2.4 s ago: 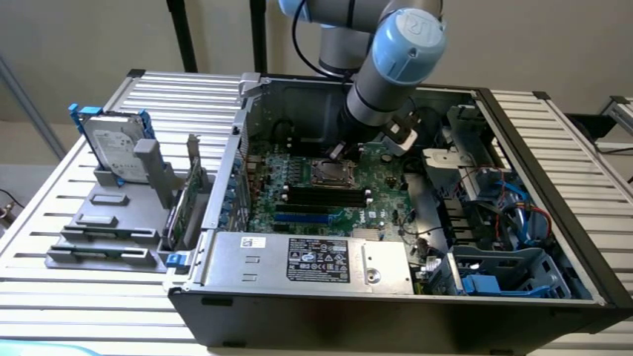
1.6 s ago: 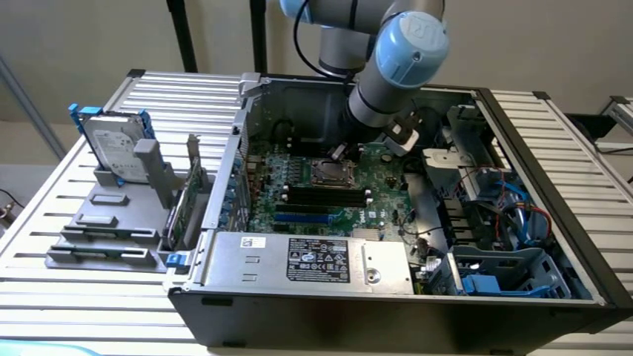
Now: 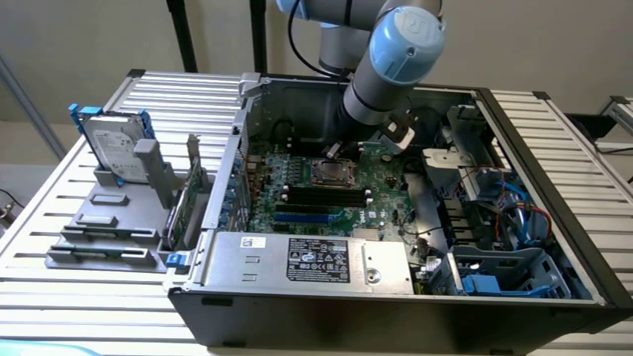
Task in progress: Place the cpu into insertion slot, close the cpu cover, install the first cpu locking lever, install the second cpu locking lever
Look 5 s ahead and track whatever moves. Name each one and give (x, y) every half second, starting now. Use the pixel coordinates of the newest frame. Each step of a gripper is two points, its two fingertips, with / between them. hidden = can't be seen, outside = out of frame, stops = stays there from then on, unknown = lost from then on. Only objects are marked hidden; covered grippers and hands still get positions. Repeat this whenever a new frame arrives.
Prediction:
gripper: (332, 157)/(332, 157) (329, 157)/(329, 156) (329, 157)/(329, 156) (329, 157)/(329, 156) (329, 157)/(329, 156) (329, 156)/(329, 155) (330, 154)/(330, 154) (331, 156)/(331, 156) (332, 160)/(332, 160) (333, 169)/(333, 169) (325, 174)/(325, 173)

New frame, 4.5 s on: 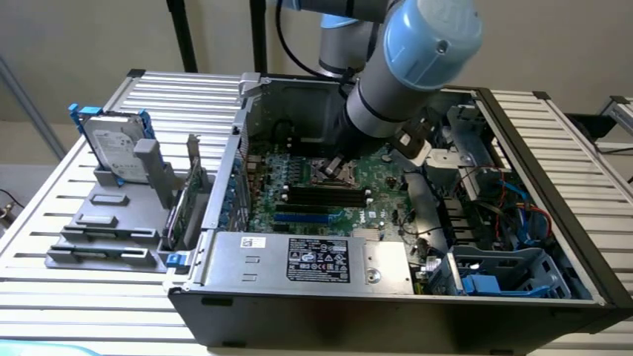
gripper: (333, 169)/(333, 169) (325, 174)/(325, 173) (315, 173)/(315, 173) (314, 171)/(314, 171) (313, 171)/(314, 171) (313, 174)/(313, 174) (312, 177)/(312, 176) (309, 178)/(310, 178) stops

